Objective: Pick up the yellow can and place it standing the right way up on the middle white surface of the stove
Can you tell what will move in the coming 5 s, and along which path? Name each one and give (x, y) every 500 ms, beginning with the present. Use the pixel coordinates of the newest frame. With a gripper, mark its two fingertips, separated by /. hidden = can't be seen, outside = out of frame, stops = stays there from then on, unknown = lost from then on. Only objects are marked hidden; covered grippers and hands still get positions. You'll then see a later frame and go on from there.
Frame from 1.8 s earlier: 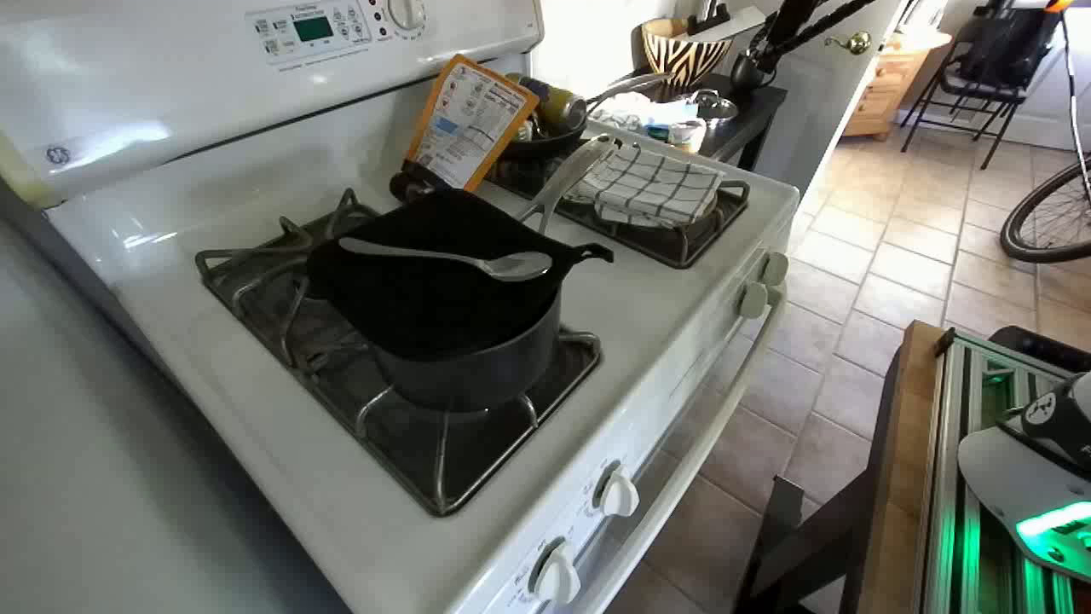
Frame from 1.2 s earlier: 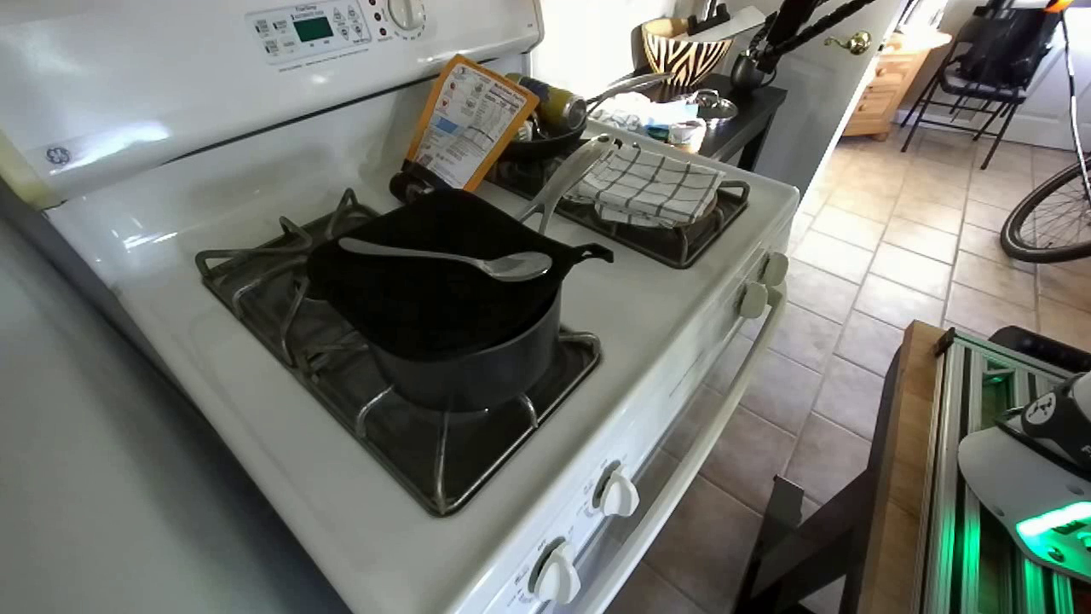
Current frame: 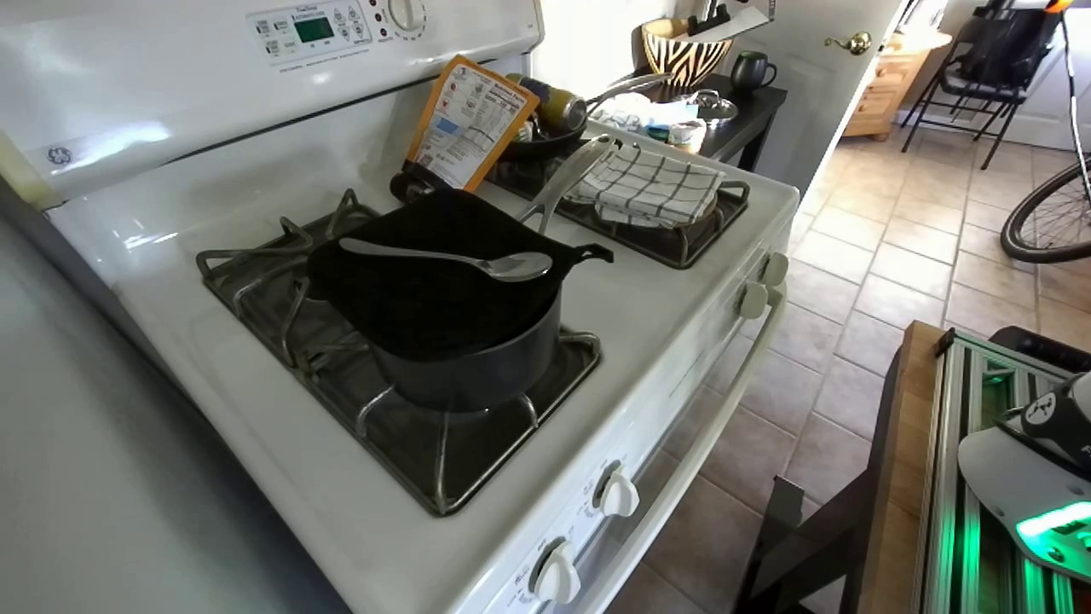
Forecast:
gripper: outside outside outside outside outside outside (555, 31)/(511, 30) (559, 39)/(515, 40) (539, 64)/(498, 66) (524, 75)/(484, 80) (525, 83)/(489, 91)

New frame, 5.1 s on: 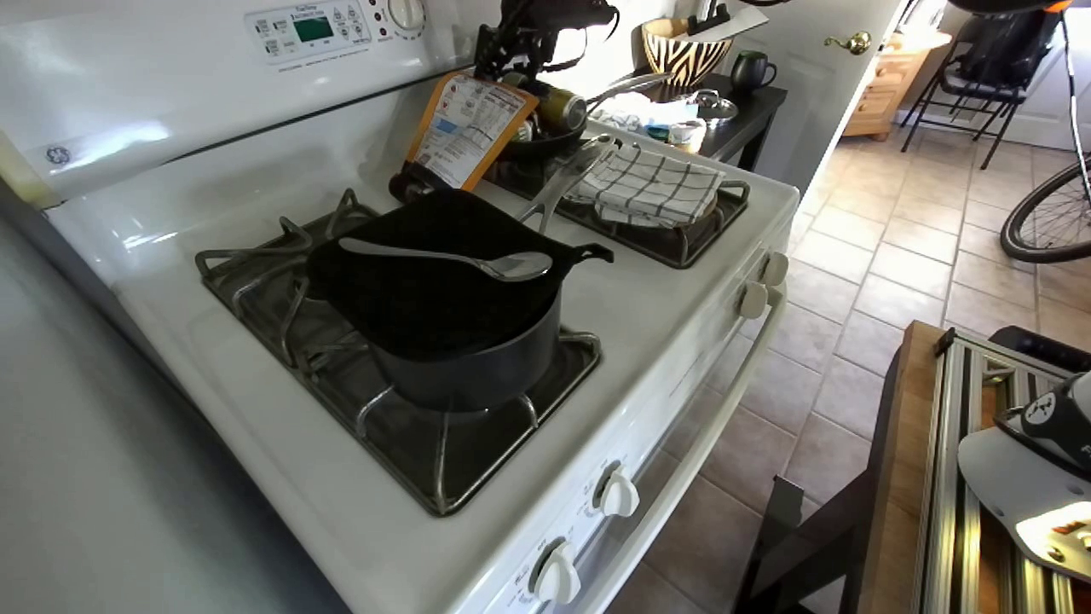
yellow can: (542, 104) (541, 103) (535, 89) (531, 69) (536, 66) (541, 68) (534, 66) (536, 79) (540, 95) stops
gripper: (526, 85)/(490, 94) (521, 87)/(495, 93) (518, 72)/(492, 77) (521, 27)/(493, 30) (530, 20)/(504, 25) (537, 13)/(512, 19) (543, 12)/(518, 18) (555, 18)/(529, 26) (555, 47)/(529, 55) (577, 41)/(542, 51) (593, 73)/(563, 86)

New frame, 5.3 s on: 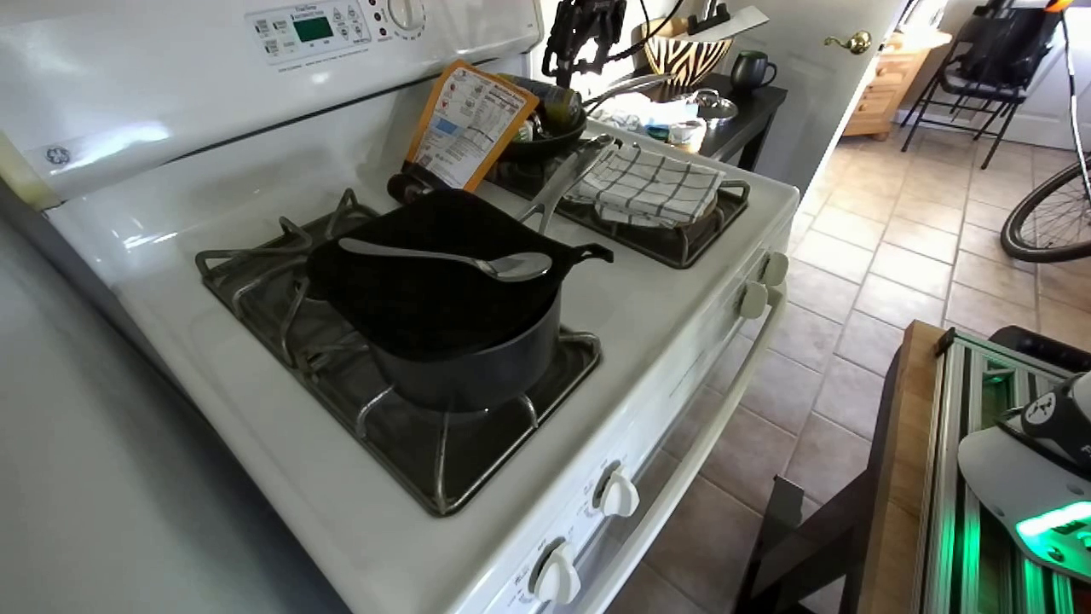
yellow can: (540, 101) (540, 101) (540, 101) (540, 101) (540, 101) (540, 101) (543, 91) (557, 54) (597, 19) (595, 31) (595, 45)
gripper: (595, 74)/(565, 86) (571, 79)/(544, 97) (572, 85)/(549, 105) (570, 91)/(552, 111) (569, 99)/(552, 116) (571, 109)/(554, 124) (573, 108)/(557, 120) (594, 63)/(578, 73) (644, 21)/(638, 24) (659, 7)/outside (638, 36)/(650, 31)

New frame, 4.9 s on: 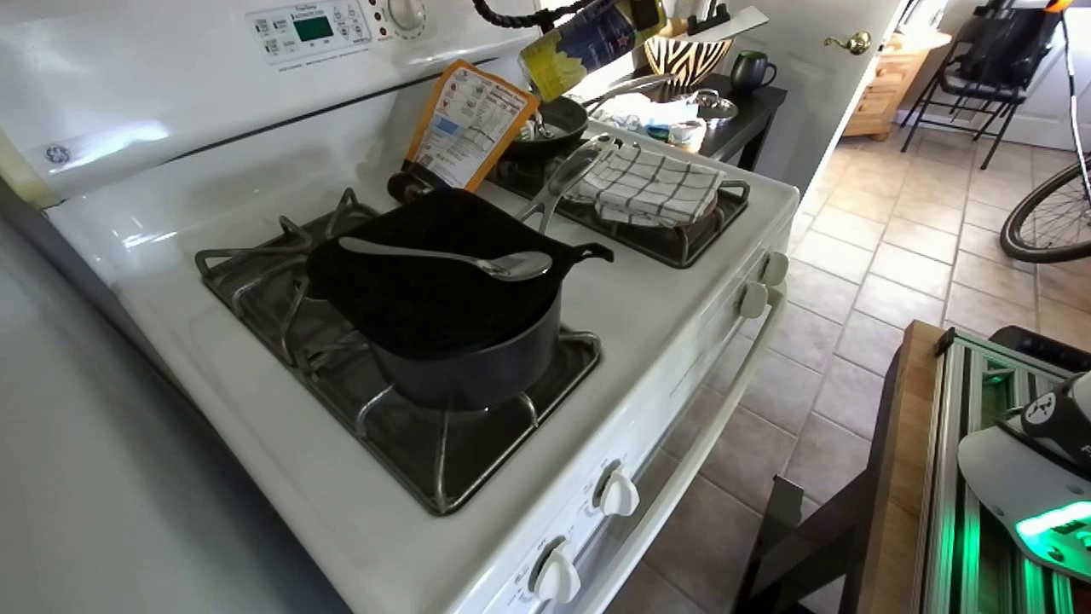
yellow can: (593, 41) (604, 70) (595, 74) (586, 88) (569, 106) (545, 129) (524, 151) (532, 159) stops
gripper: (638, 33)/(649, 27) (650, 40)/(664, 43) (632, 21)/(647, 40) (620, 34)/(636, 53) (593, 51)/(616, 70) (552, 77)/(576, 97) (538, 100)/(563, 118) (544, 111)/(570, 127) (549, 116)/(575, 131) (539, 108)/(576, 131) (532, 85)/(571, 112)

